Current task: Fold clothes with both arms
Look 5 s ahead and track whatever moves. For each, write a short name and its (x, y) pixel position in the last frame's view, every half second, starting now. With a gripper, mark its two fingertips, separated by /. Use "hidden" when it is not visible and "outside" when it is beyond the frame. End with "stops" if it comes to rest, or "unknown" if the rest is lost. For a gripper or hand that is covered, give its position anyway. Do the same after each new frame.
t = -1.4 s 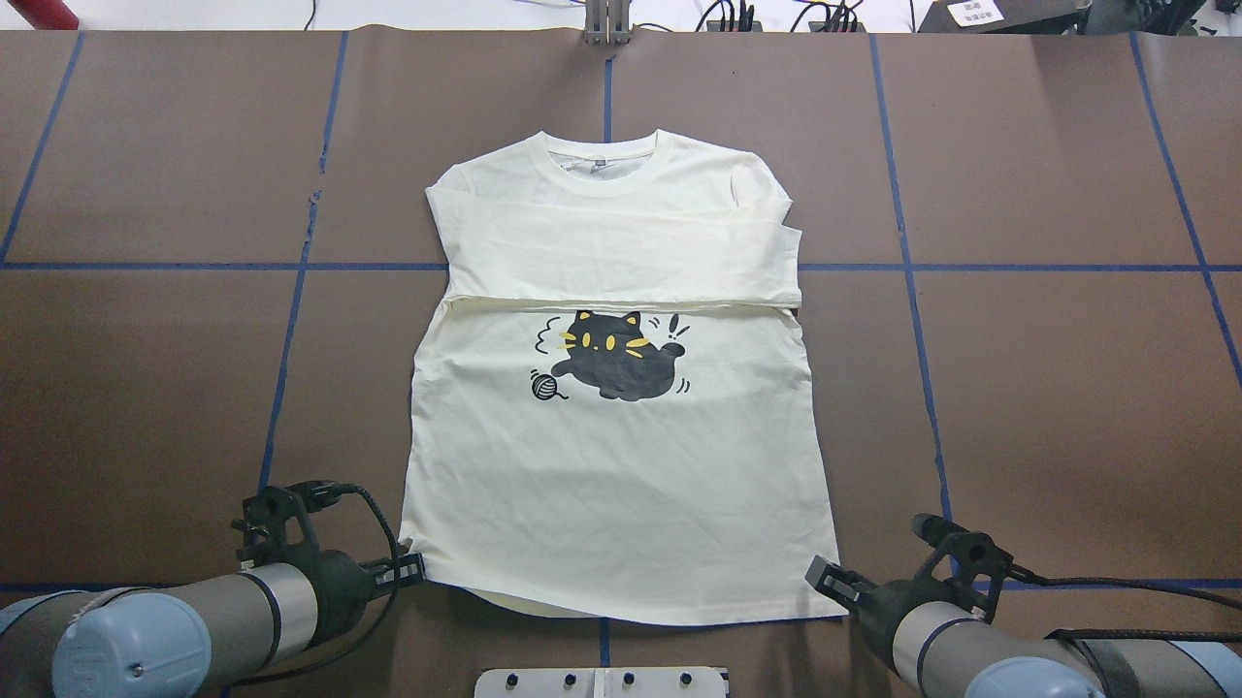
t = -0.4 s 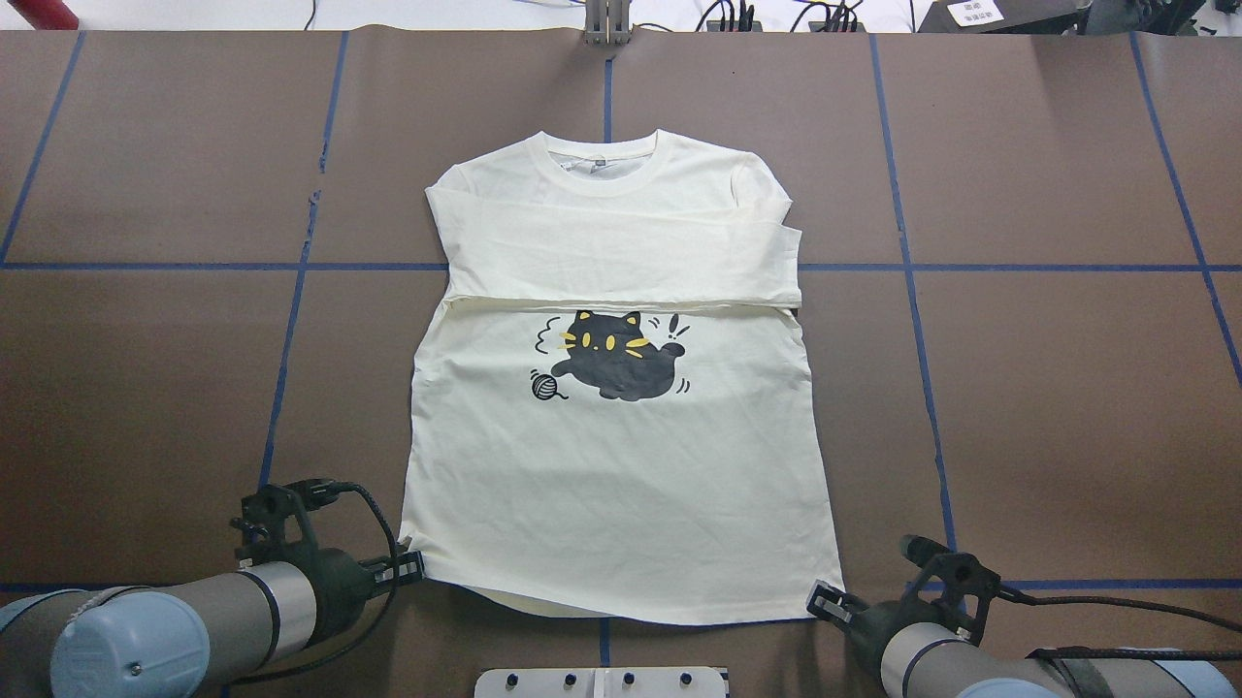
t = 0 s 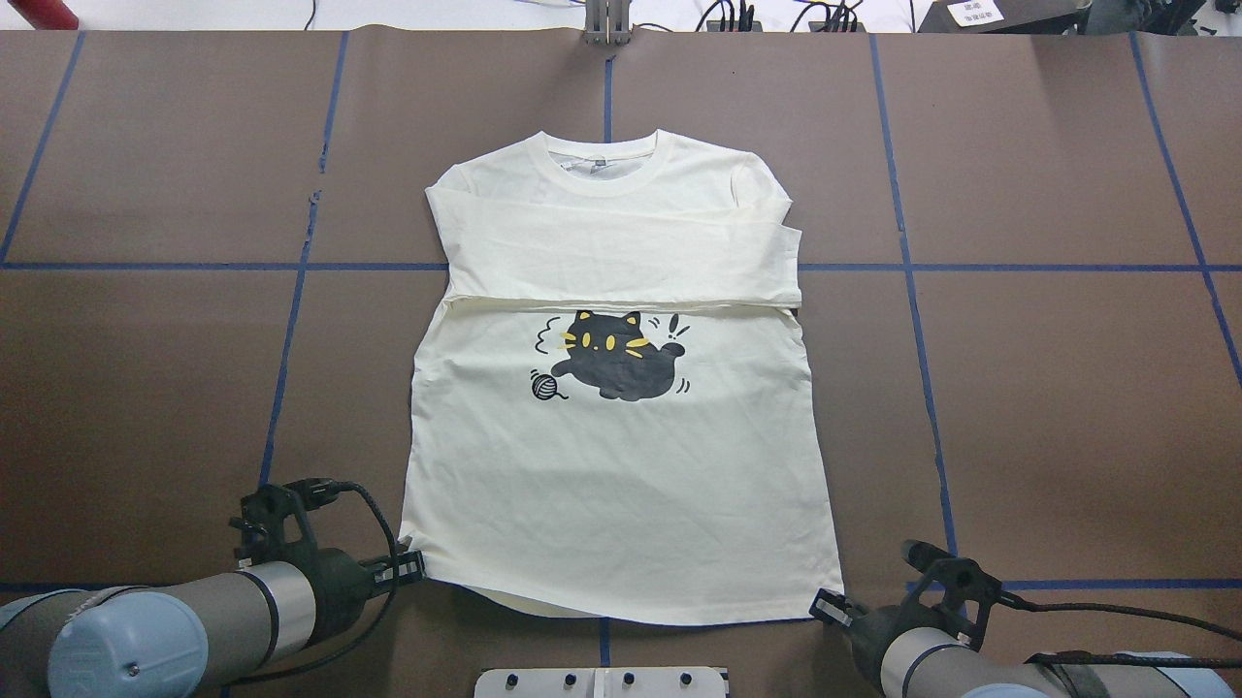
white cat-print shirt: (617, 384) (617, 388) (617, 392) (619, 381) (617, 327) (616, 294) stops
robot's left gripper: (419, 559)/(420, 559) (420, 557)/(421, 556) (387, 544)/(388, 544) (366, 485)/(368, 485) (361, 297)/(362, 297) (384, 181)/(385, 181) (428, 157)/(429, 157) (443, 200)/(444, 200) (452, 227)/(453, 227) (411, 222)/(456, 233) (392, 261)/(453, 275)
robot's right gripper: (831, 599)/(841, 605) (833, 590)/(835, 590) (864, 561)/(865, 562) (873, 511)/(875, 512) (878, 361)/(880, 362) (851, 232)/(853, 233) (818, 195)/(819, 196) (804, 205)/(805, 206) (800, 215)/(803, 217) (766, 199)/(823, 215) (761, 196)/(829, 212)

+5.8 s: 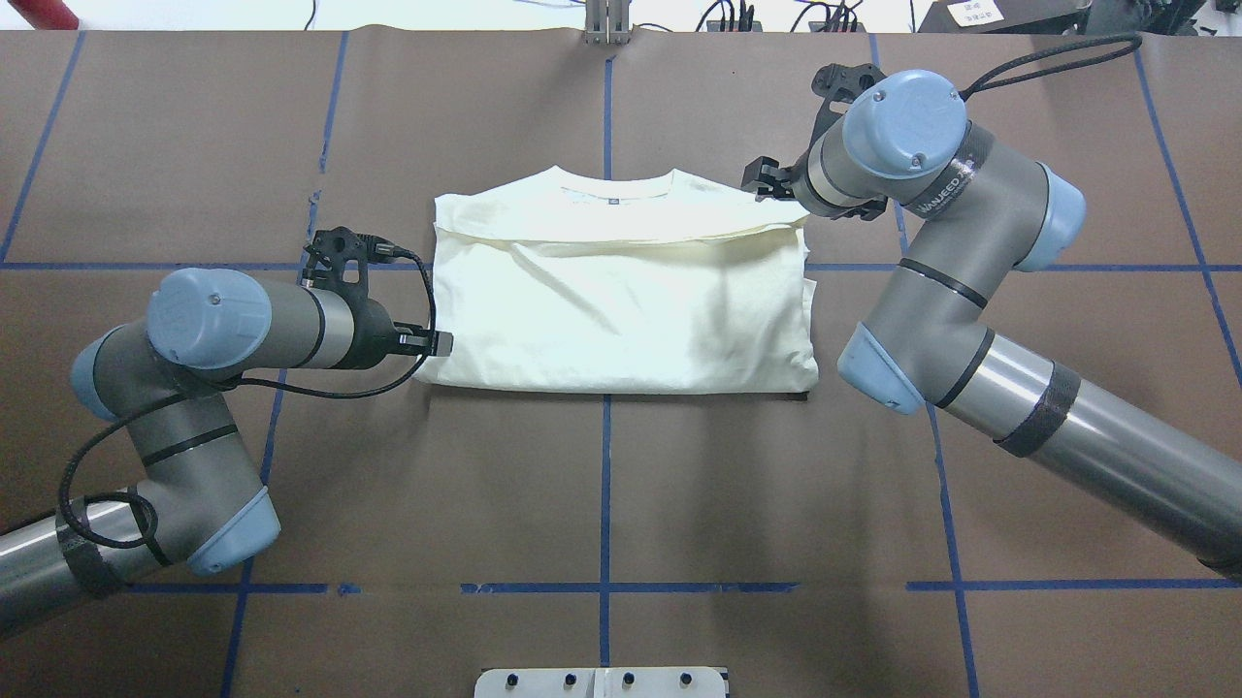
white cat-print shirt: (619, 287) (619, 287) (615, 289) (578, 284) (543, 261) (518, 230) (501, 217) stops
robot's left gripper: (416, 338)/(451, 344) (425, 356)/(456, 361) (436, 362)/(438, 362) (379, 297)/(381, 298) (361, 183)/(362, 183) (371, 102)/(373, 103) (321, 62)/(364, 76) (276, 61)/(339, 84) stops
robot's right gripper: (762, 195)/(830, 211) (763, 195)/(832, 212) (762, 197)/(831, 213) (759, 198)/(827, 215) (754, 196)/(823, 213) (744, 193)/(813, 211) (684, 187)/(746, 213) (626, 174)/(672, 196) (611, 203)/(645, 216) (619, 218)/(653, 229) (621, 227)/(651, 236)

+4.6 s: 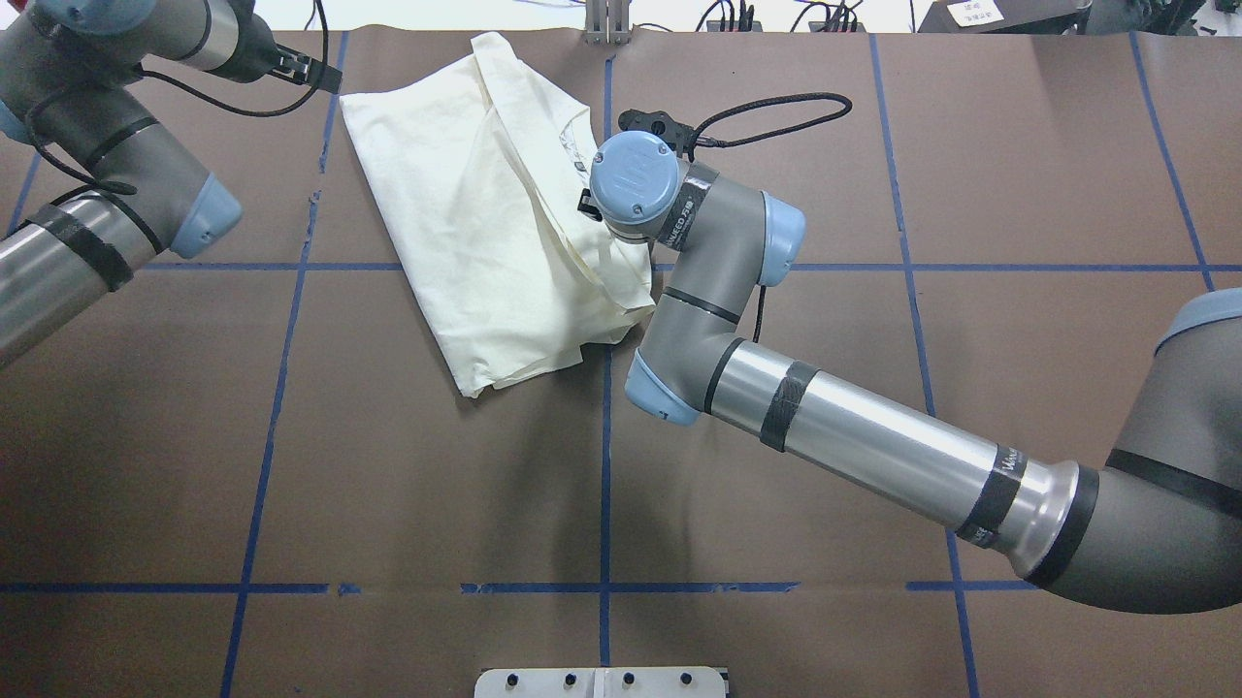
white cat-print shirt: (501, 217) (501, 217) (501, 217) (522, 230) (589, 275) (619, 297) stops
robot's left gripper: (275, 64)/(338, 87) (275, 65)/(337, 88) (274, 67)/(336, 89) (277, 66)/(339, 89) (287, 69)/(350, 90) (290, 71)/(352, 92) (288, 74)/(351, 95) (293, 79)/(355, 99) (296, 83)/(358, 103) stops
robot's right gripper: (620, 222)/(653, 232) (622, 228)/(650, 236) (634, 231)/(635, 231) (655, 248)/(656, 248) (716, 335)/(717, 335) (725, 354)/(743, 357) (666, 377)/(741, 377) (664, 440)/(738, 421) (685, 442)/(720, 429) (683, 451)/(716, 438) (682, 458)/(711, 445)

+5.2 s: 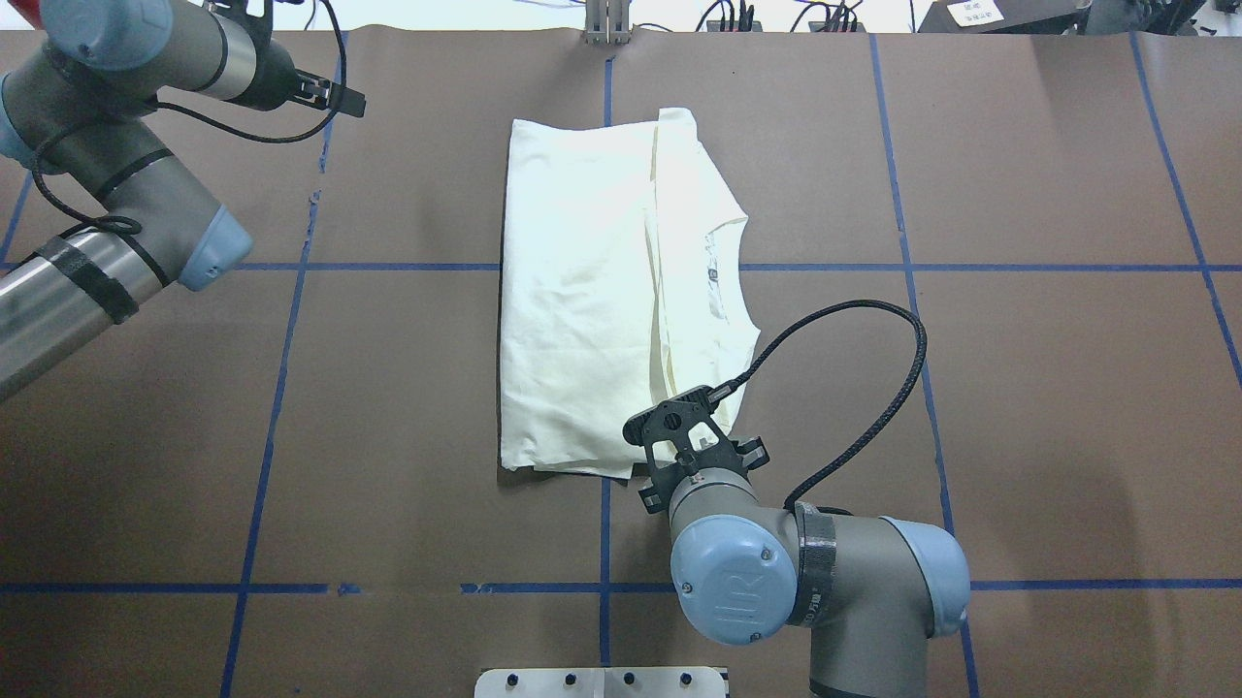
robot's left gripper: (300, 91)/(362, 110) (303, 92)/(364, 111) (304, 92)/(366, 111) (305, 93)/(366, 113) (306, 96)/(367, 115) (316, 103)/(378, 120) (384, 183)/(444, 185) (450, 340)/(510, 326) (498, 429)/(530, 416) (497, 448)/(530, 435) (503, 465)/(536, 452)
robot's right gripper: (685, 454)/(706, 445) (702, 424)/(702, 424) (756, 414)/(756, 414) (772, 450)/(773, 450) (761, 459)/(770, 458) (697, 414)/(767, 414) (678, 386)/(751, 405) (712, 377)/(776, 410) (720, 372)/(783, 407) stops

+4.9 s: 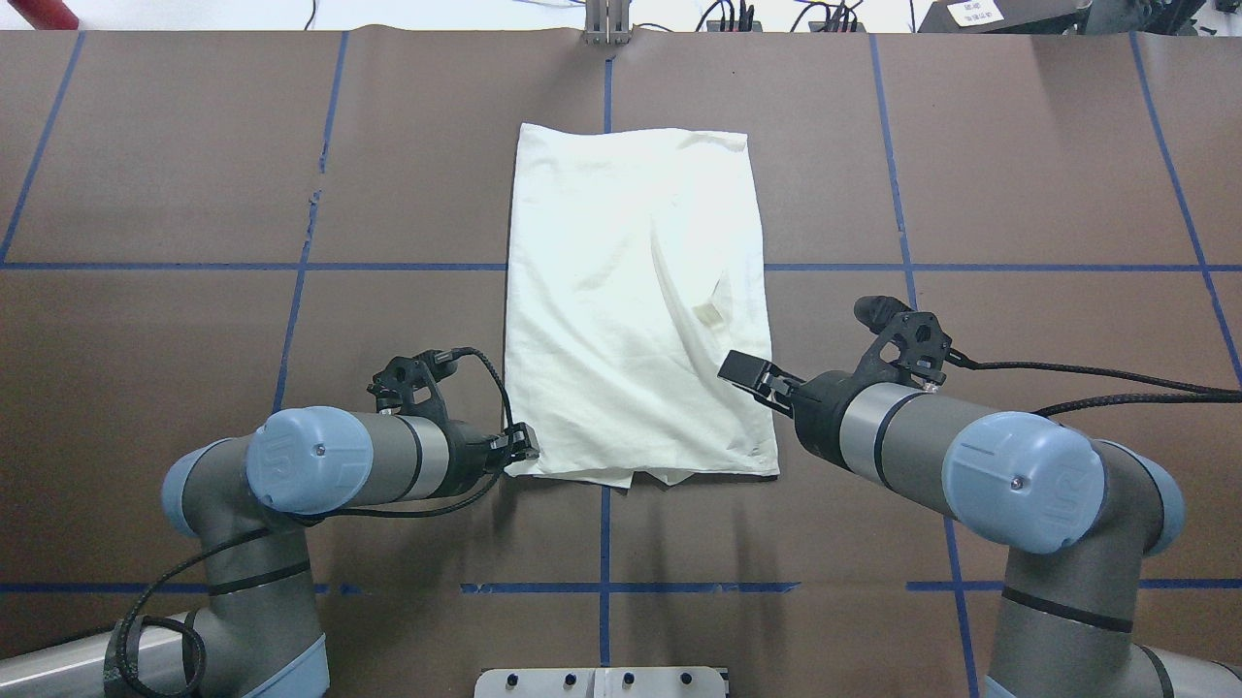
robot's left gripper: (502, 462)/(535, 450) (511, 475)/(541, 463) (528, 465)/(530, 465) (531, 462)/(533, 461) stops
robot's right gripper: (725, 369)/(787, 405) (725, 368)/(788, 404) (725, 370)/(787, 407) (733, 394)/(777, 435) (720, 434)/(743, 464) (710, 435)/(742, 475) (706, 438)/(739, 480) (706, 445)/(739, 486) (708, 445)/(740, 485) (703, 438)/(730, 473) (706, 437)/(727, 466)

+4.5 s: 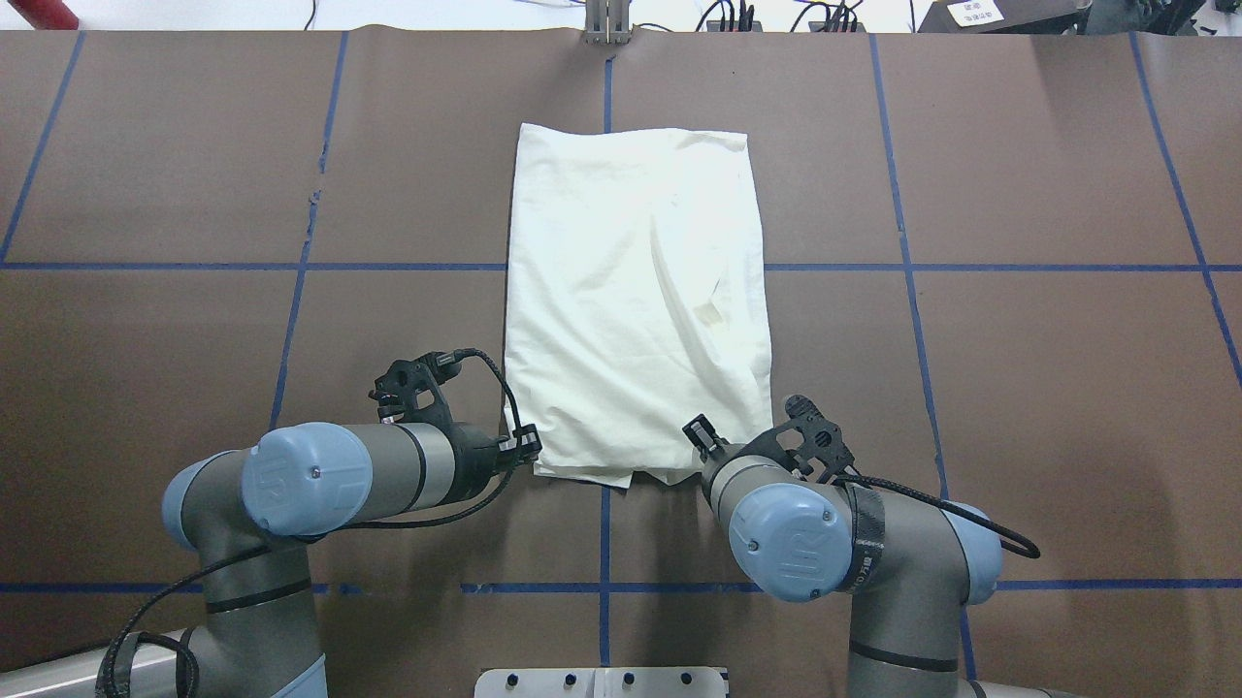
white cat-print shirt: (637, 306) (637, 306) (637, 306) (637, 306) (637, 306) (636, 308) (625, 335) (607, 362) (599, 370) (601, 358) (600, 351)
robot's left gripper: (531, 452)/(533, 452) (531, 452)/(533, 452) (532, 453)/(534, 452) (532, 456)/(534, 455) (533, 457)/(534, 456) (534, 457)/(536, 457) (521, 473)/(523, 472) (485, 504)/(487, 503) (483, 415)/(486, 414) (494, 326)/(497, 325) (503, 279)/(505, 278)
robot's right gripper: (703, 438)/(730, 473) (706, 437)/(727, 466) (705, 434)/(729, 467) (707, 436)/(726, 463) (704, 439)/(712, 450) (703, 437)/(704, 438) (715, 446)/(716, 448) (718, 477)/(719, 478) (697, 380)/(698, 382) (681, 313)/(682, 315) (673, 280)/(675, 282)

